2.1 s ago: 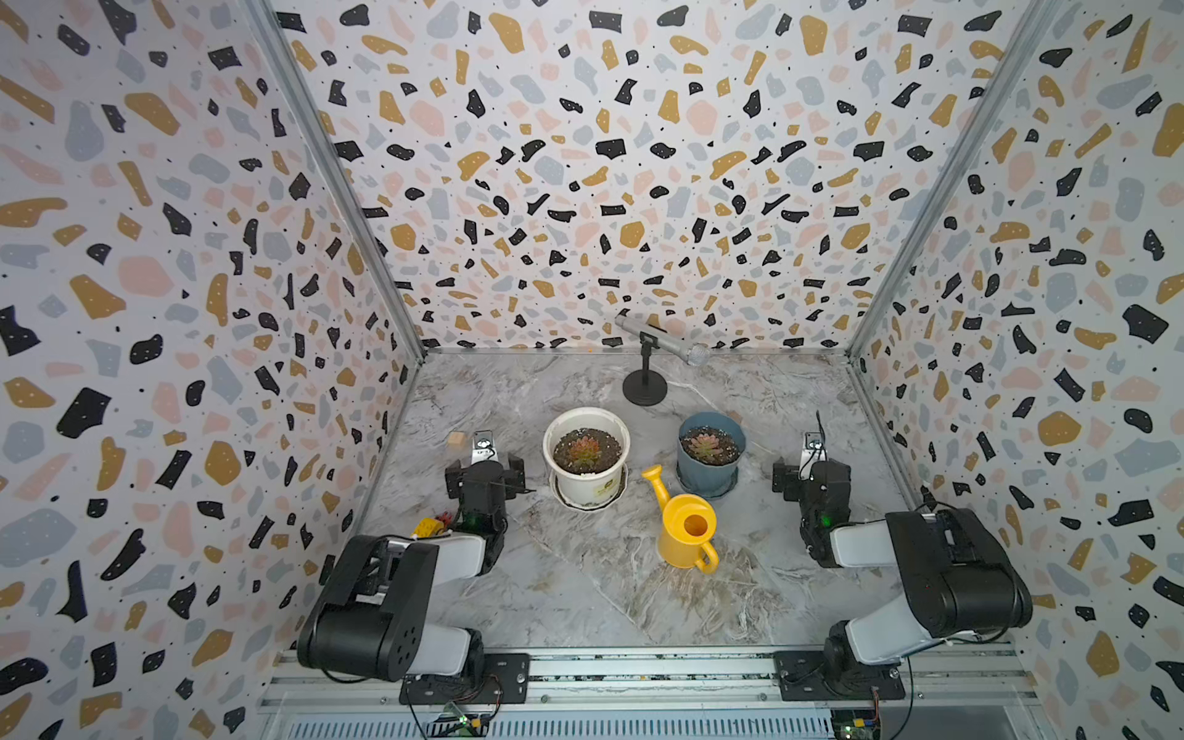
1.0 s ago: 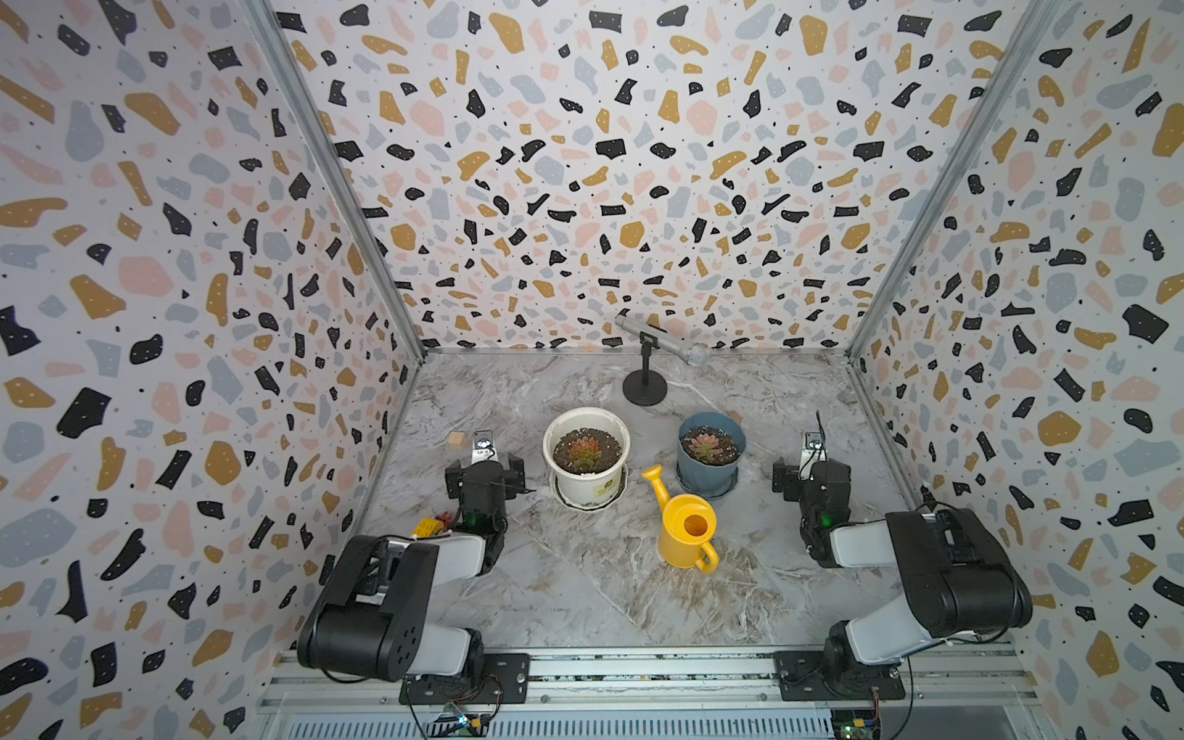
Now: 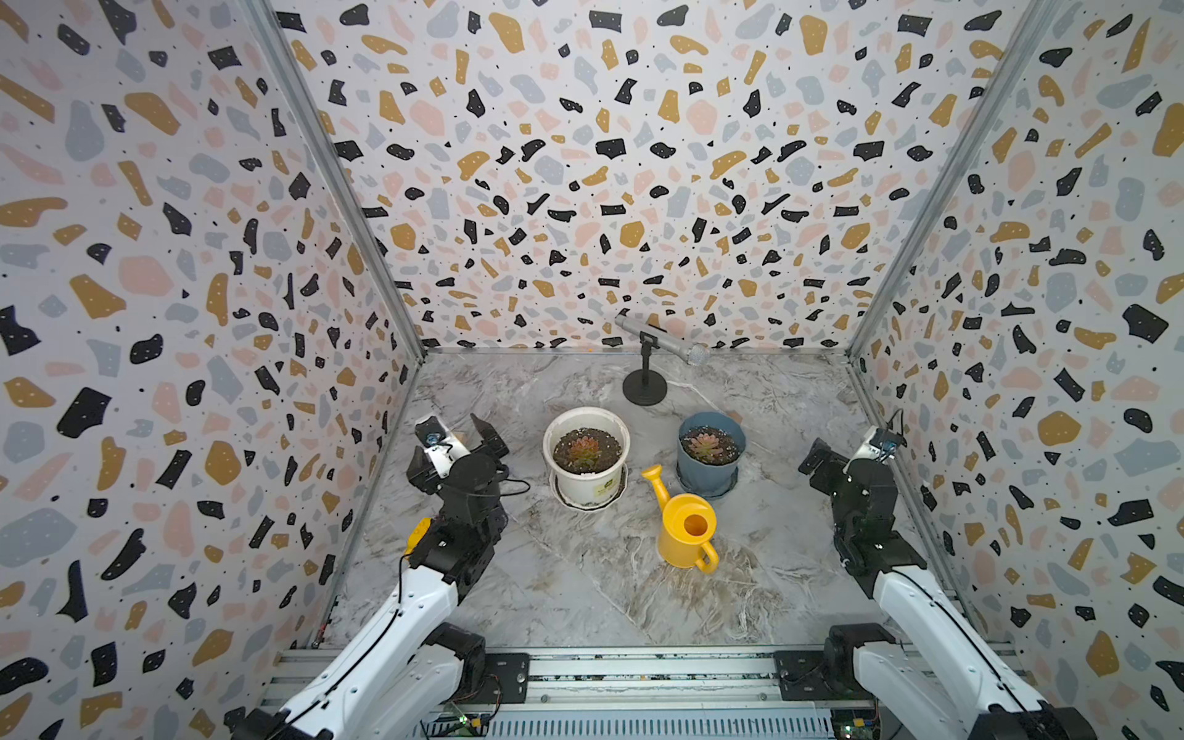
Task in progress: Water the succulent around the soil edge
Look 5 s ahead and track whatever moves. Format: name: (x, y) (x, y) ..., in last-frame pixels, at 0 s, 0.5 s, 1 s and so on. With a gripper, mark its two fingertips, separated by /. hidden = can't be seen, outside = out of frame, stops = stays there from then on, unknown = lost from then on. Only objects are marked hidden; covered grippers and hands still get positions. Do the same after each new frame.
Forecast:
yellow watering can: (686, 527) (686, 527) (686, 527) (686, 527) (687, 526) (692, 522) (694, 520) (707, 510) (732, 487) (745, 469) (736, 464)
robot's left gripper: (422, 448)/(473, 418) (468, 426)/(522, 410) (557, 472)/(604, 497) (581, 540)/(618, 580) (575, 537)/(613, 576) (572, 534)/(611, 573) (570, 531)/(609, 570) (561, 524)/(602, 563) (553, 521)/(597, 558) stops
robot's right gripper: (818, 441)/(865, 464) (789, 452)/(829, 470) (695, 485)/(727, 475) (702, 565)/(723, 555) (706, 558)/(722, 550) (710, 552)/(717, 548) (708, 559)/(715, 554) (730, 545)/(737, 541) (745, 511)/(754, 506) (761, 486)/(770, 484) (753, 476)/(762, 474)

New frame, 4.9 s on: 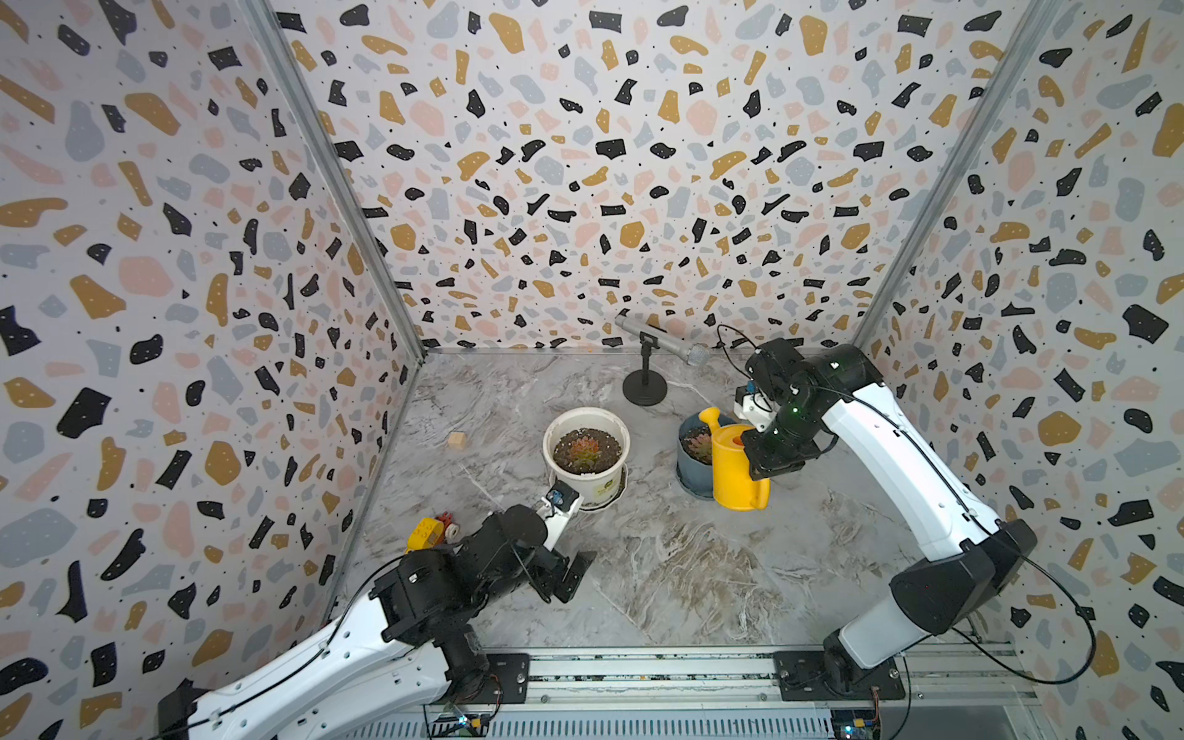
yellow watering can: (736, 464) (734, 463) (726, 466) (726, 477) (738, 491) (754, 501) (768, 495) (766, 474) (759, 459) stops
robot's right gripper: (753, 477)/(761, 475) (749, 474)/(758, 472) (739, 479)/(747, 476) (740, 490)/(749, 487) (752, 510)/(760, 507) (769, 521)/(778, 518) (786, 513)/(795, 510) (783, 490)/(792, 486) (772, 475)/(781, 471) stops

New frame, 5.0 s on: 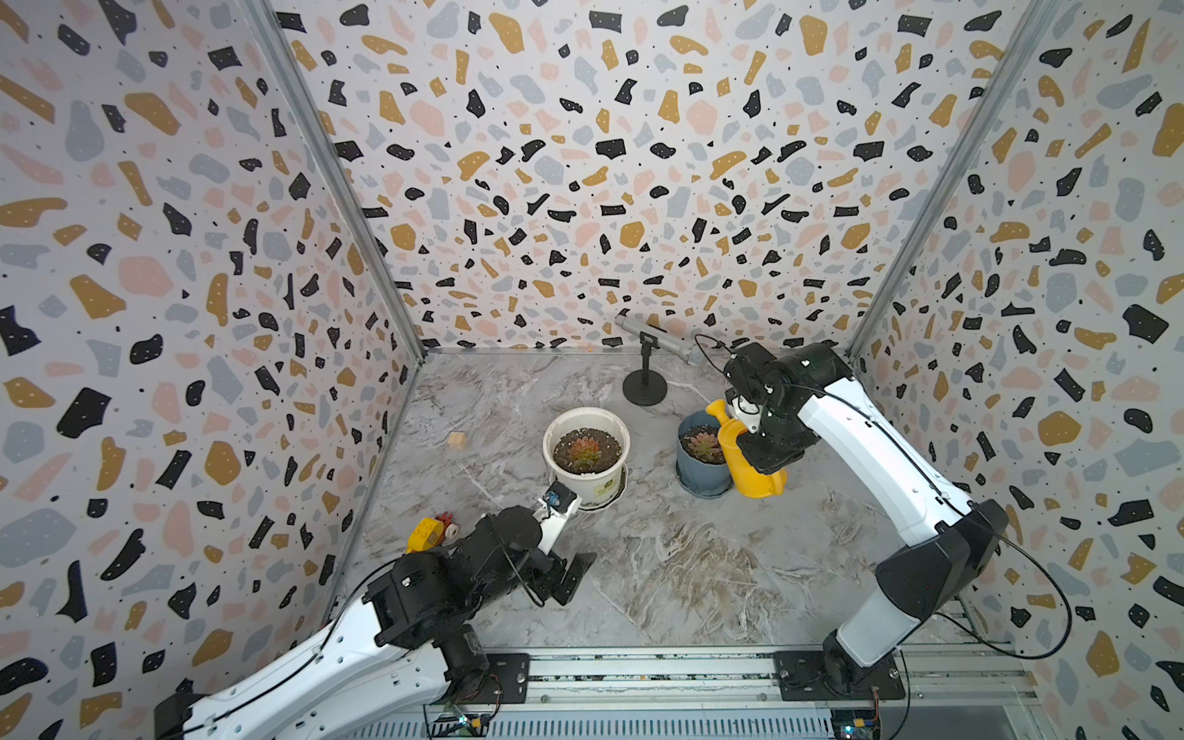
yellow watering can: (751, 455) (749, 481) (764, 507) (742, 533) (681, 538) (649, 529) stops
robot's left gripper: (551, 521)/(595, 557) (549, 520)/(593, 556) (523, 510)/(573, 538) (510, 505)/(563, 529) (508, 504)/(561, 527) (497, 504)/(552, 523) (495, 504)/(550, 523) (489, 502)/(546, 516) (504, 507)/(559, 526) (527, 509)/(578, 535) (573, 532)/(615, 569)
robot's right gripper: (764, 470)/(773, 466) (770, 507)/(779, 504) (780, 545)/(787, 545) (752, 567)/(759, 568) (688, 574)/(697, 574) (649, 566)/(659, 567) (642, 565)/(660, 567) (630, 562)/(664, 562) (689, 524)/(735, 508) (780, 461)/(829, 472) (769, 485)/(803, 500)

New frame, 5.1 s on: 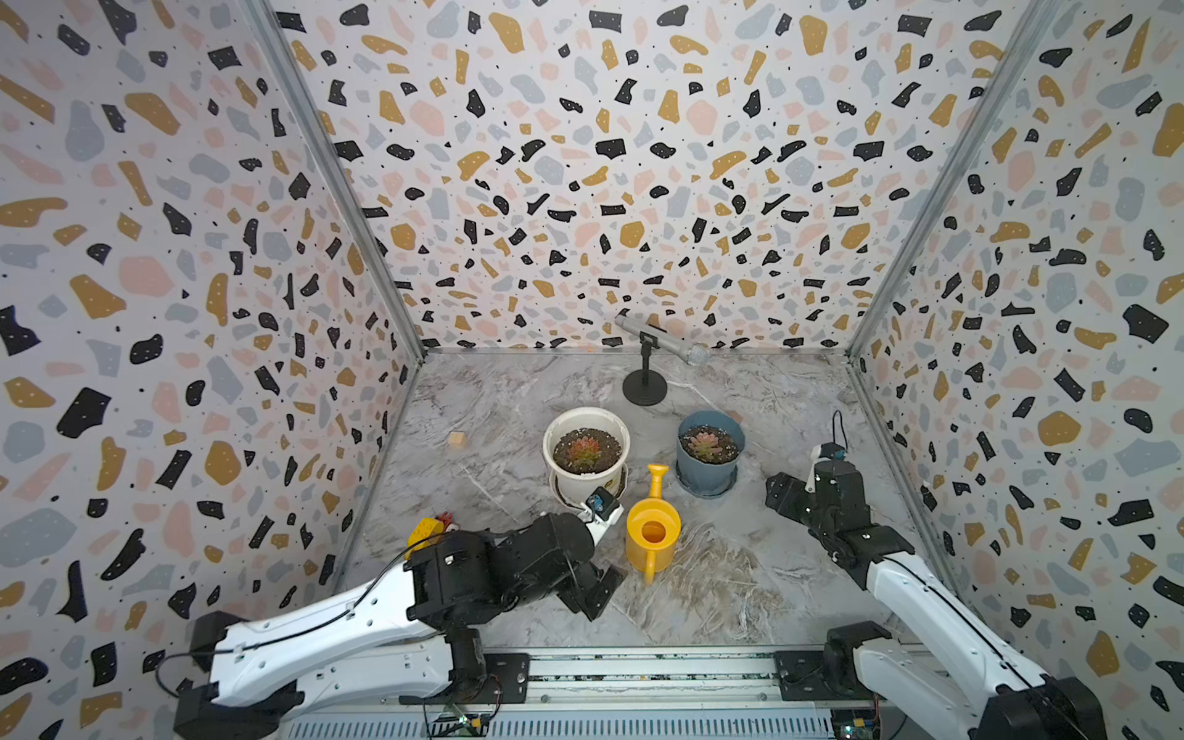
yellow watering can: (651, 529) (651, 529) (651, 529) (651, 529) (651, 529) (654, 528) (660, 527) (661, 528) (648, 532) (615, 540) (570, 538)
robot's left gripper: (583, 537)/(624, 576) (596, 574)/(636, 589) (632, 572)/(665, 582) (642, 564)/(669, 575) (642, 557)/(665, 568) (646, 556)/(658, 562) (643, 555)/(656, 561) (648, 556)/(655, 560) (631, 559)/(639, 563) (585, 565)/(592, 571) (525, 554)/(533, 559)
robot's right gripper: (769, 481)/(801, 494) (770, 479)/(793, 489) (770, 481)/(789, 489) (770, 481)/(789, 489) (770, 482)/(788, 489) (770, 478)/(785, 484) (771, 478)/(784, 483) (772, 478)/(782, 482) (771, 477)/(778, 480) (753, 474)/(757, 474) (714, 488)/(717, 487)

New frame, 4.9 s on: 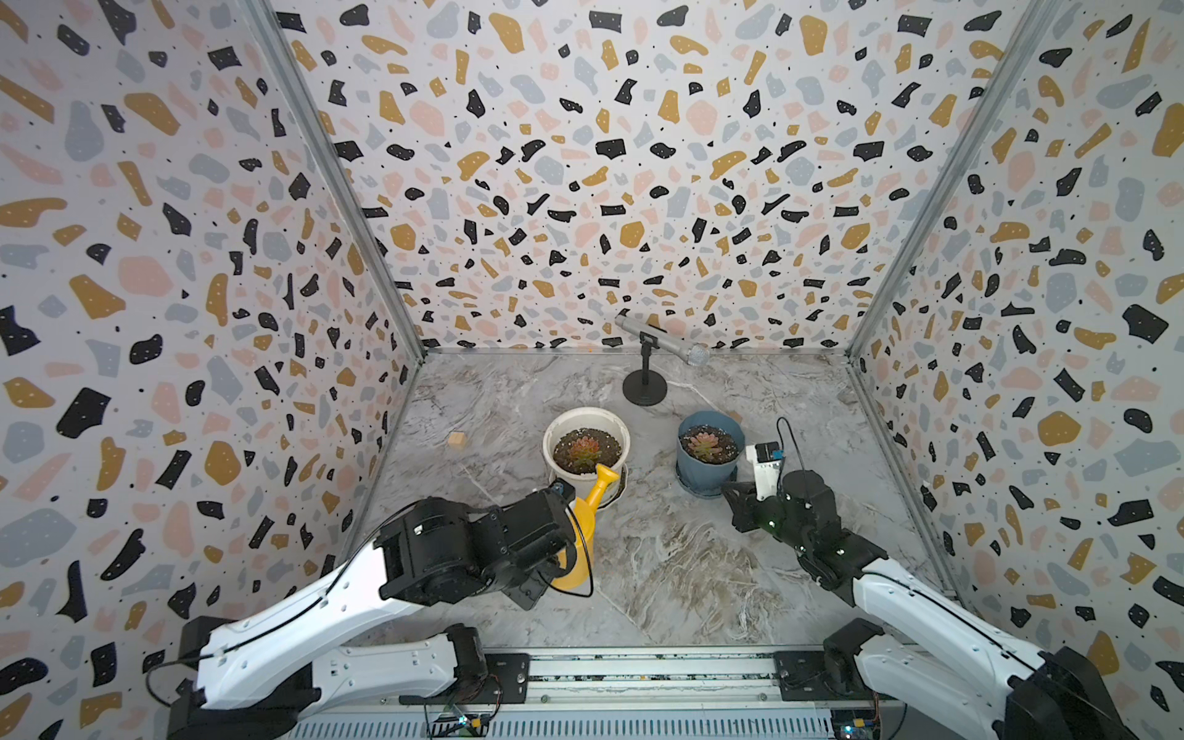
yellow watering can: (572, 542) (564, 521) (549, 502) (544, 512) (550, 518) (566, 517) (587, 505) (600, 487) (592, 476) (596, 482) (605, 477)
robot's left gripper: (534, 558)/(542, 564) (533, 529)/(542, 534) (531, 507)/(540, 511) (526, 520)/(535, 524) (530, 530)/(539, 533) (548, 523)/(557, 528) (569, 512)/(577, 516) (584, 492)/(592, 496) (575, 481)/(583, 483) (571, 494)/(580, 494) (581, 481)/(590, 481)

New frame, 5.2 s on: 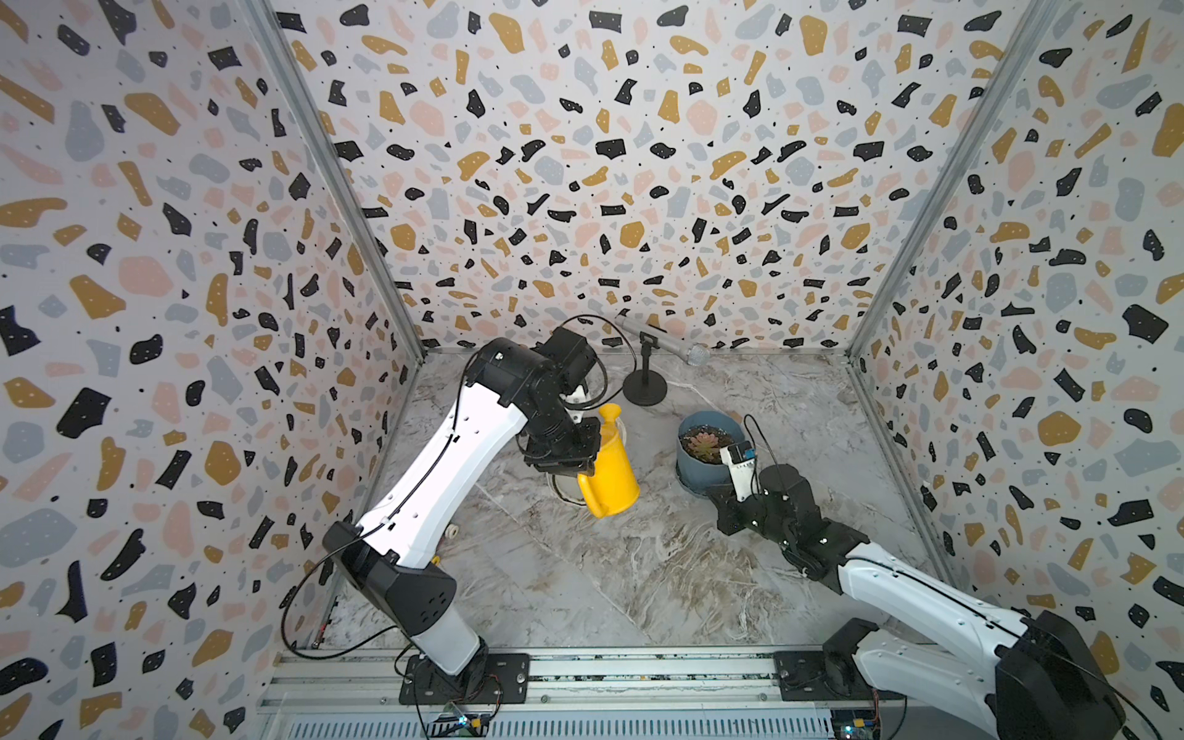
yellow watering can: (607, 470) (593, 463) (574, 460) (560, 477) (551, 494) (548, 505) (548, 514) (550, 524) (543, 514) (528, 479) (507, 437)
robot's left gripper: (584, 474)/(593, 474) (570, 467)/(579, 466) (554, 466)/(563, 465) (538, 482)/(546, 481) (531, 498)/(540, 498) (523, 514)/(532, 514) (522, 522)/(532, 523) (528, 533)/(537, 534) (522, 533)/(530, 534) (503, 505)/(513, 505) (483, 449)/(492, 447)

